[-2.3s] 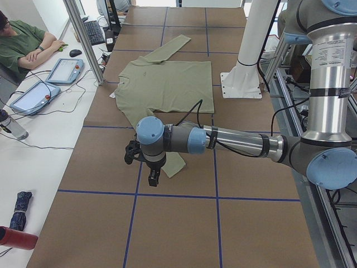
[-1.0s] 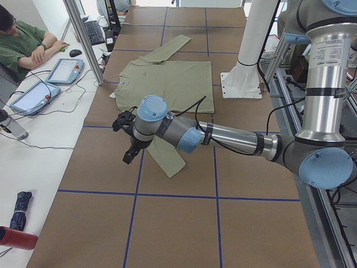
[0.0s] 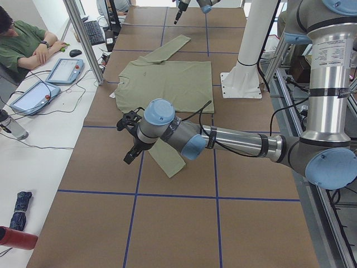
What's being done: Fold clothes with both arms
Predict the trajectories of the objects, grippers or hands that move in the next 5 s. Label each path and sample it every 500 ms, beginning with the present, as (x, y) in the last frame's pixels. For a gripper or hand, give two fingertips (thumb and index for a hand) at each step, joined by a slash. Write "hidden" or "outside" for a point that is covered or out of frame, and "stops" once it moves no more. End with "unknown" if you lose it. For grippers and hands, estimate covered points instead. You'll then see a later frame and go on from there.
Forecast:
human hand on the right: (62, 41)/(68, 44) (62, 41)/(68, 44) (62, 41)/(68, 44) (62, 41)/(68, 44) (62, 41)/(68, 44) (62, 41)/(68, 44) (62, 41)/(68, 44) (62, 41)/(68, 44) (62, 41)/(68, 44) (59, 43)/(65, 46) (53, 45)/(58, 50)
robot's left gripper: (129, 161)/(143, 146) (131, 162)/(145, 148) (133, 163)/(147, 148) (136, 163)/(150, 149) stops
robot's right gripper: (174, 24)/(176, 21) (180, 32)/(182, 30) (181, 35)/(182, 33) (181, 37)/(182, 34) (181, 37)/(182, 34) (181, 37)/(182, 35) (180, 37)/(181, 36) (179, 35)/(179, 35) (176, 27)/(176, 27) (167, 25)/(167, 25) (151, 32)/(151, 32)

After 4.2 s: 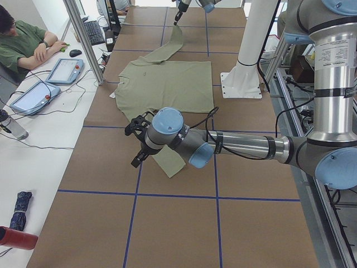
human hand (with wristwatch) on the left: (35, 54)/(37, 60) outside outside outside (39, 48)/(38, 53) (38, 49)/(33, 55) (38, 50)/(29, 57) stops
human hand on the right: (62, 41)/(68, 44) (56, 44)/(61, 48) (50, 46)/(55, 52) stops
robot's left gripper: (136, 163)/(150, 149) (136, 163)/(150, 148) (137, 162)/(151, 147) (137, 163)/(151, 148) (138, 163)/(151, 148) (138, 163)/(151, 148) (136, 162)/(150, 147) (131, 149)/(146, 136) (138, 144)/(151, 132) (159, 155)/(169, 143) (175, 164)/(184, 153)
robot's right gripper: (173, 25)/(173, 25) (159, 27)/(159, 27) (141, 38)/(141, 38) (133, 56)/(133, 56) (142, 71)/(142, 71) (141, 76)/(142, 76) (138, 77)/(144, 72) (132, 63)/(139, 56) (136, 31)/(139, 24) (147, 6)/(147, 1) (156, 2)/outside

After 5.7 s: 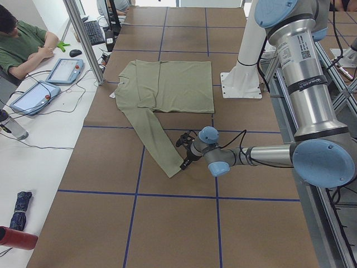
olive green long-sleeve shirt: (161, 94) (161, 94) (161, 94) (161, 92) (161, 91) (163, 89) (164, 87) stops
human hand (with wristwatch) on the left: (38, 50)/(29, 58) (38, 50)/(29, 58) (38, 50)/(29, 57) (38, 49)/(29, 57) (38, 49)/(30, 56) (29, 42)/(21, 44) (18, 34)/(12, 29) (18, 26)/(12, 22) (18, 19)/(12, 14) stops
robot's left gripper: (182, 168)/(189, 159) (184, 165)/(186, 163) (180, 156)/(180, 156) (162, 129)/(163, 129) (143, 94)/(143, 94) (139, 64)/(139, 64) (157, 58)/(158, 58) (167, 60)/(167, 60) (168, 60)/(169, 58) (160, 69)/(165, 60) (147, 83)/(155, 74)
robot's right gripper: (159, 2)/outside (161, 2)/outside (163, 3)/outside (168, 4)/outside (169, 4)/outside (169, 4)/outside (169, 3)/outside (168, 3)/outside (168, 3)/outside (165, 5)/(163, 0) (158, 25)/(157, 19)

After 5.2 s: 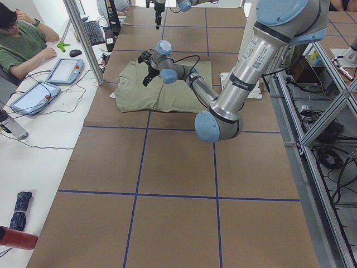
robot's left gripper: (143, 89)/(152, 81) (135, 108)/(146, 100) (135, 114)/(147, 105) stops
robot's right gripper: (156, 35)/(155, 29) (152, 61)/(153, 54) (156, 73)/(156, 66) (159, 76)/(159, 70) (158, 77)/(158, 71) (158, 77)/(158, 72) (157, 75)/(157, 74) (156, 66)/(156, 66) (156, 61)/(156, 61) (155, 61)/(155, 61) (153, 64)/(152, 58)

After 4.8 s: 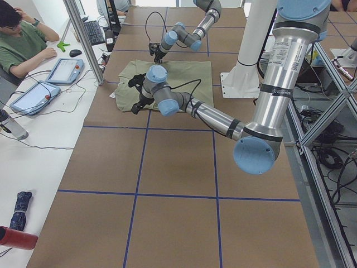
human hand (with wristwatch) on the left: (17, 18)/(11, 12) (18, 17)/(13, 11) (19, 16)/(13, 10) (19, 15)/(13, 9) (19, 15)/(12, 8) (20, 15)/(13, 8) (21, 15)/(15, 9) (22, 15)/(16, 9) stops
robot's left gripper: (136, 113)/(148, 105) (138, 110)/(148, 99) (156, 110)/(161, 96) (181, 110)/(182, 95) (200, 115)/(199, 102) (207, 113)/(205, 101) (210, 113)/(208, 103) (211, 113)/(209, 104) (210, 111)/(209, 107) (209, 108)/(209, 108) (209, 102)/(209, 101)
robot's right gripper: (154, 63)/(153, 59) (154, 64)/(153, 57) (170, 55)/(172, 50) (189, 52)/(192, 51) (195, 53)/(198, 51) (195, 53)/(198, 52) (195, 54)/(198, 52) (195, 54)/(198, 52) (195, 54)/(198, 52) (196, 55)/(199, 53) (199, 58)/(202, 55)

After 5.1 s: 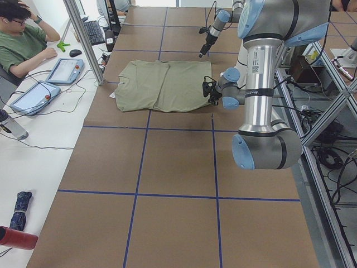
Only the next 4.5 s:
robot's left gripper: (209, 101)/(209, 101) (209, 99)/(209, 99) (209, 99)/(209, 98) (209, 98)/(209, 98) (209, 98)/(209, 98) (209, 98)/(209, 98) (209, 97)/(209, 97) (215, 78)/(215, 77) (213, 68)/(213, 68) (178, 77)/(178, 77)
robot's right gripper: (200, 58)/(203, 55) (203, 61)/(206, 58) (205, 63)/(208, 60) (206, 64)/(208, 61) (206, 64)/(208, 62) (206, 65)/(208, 63) (207, 62)/(207, 62) (214, 41)/(214, 41) (212, 33)/(212, 32) (189, 38)/(189, 38)

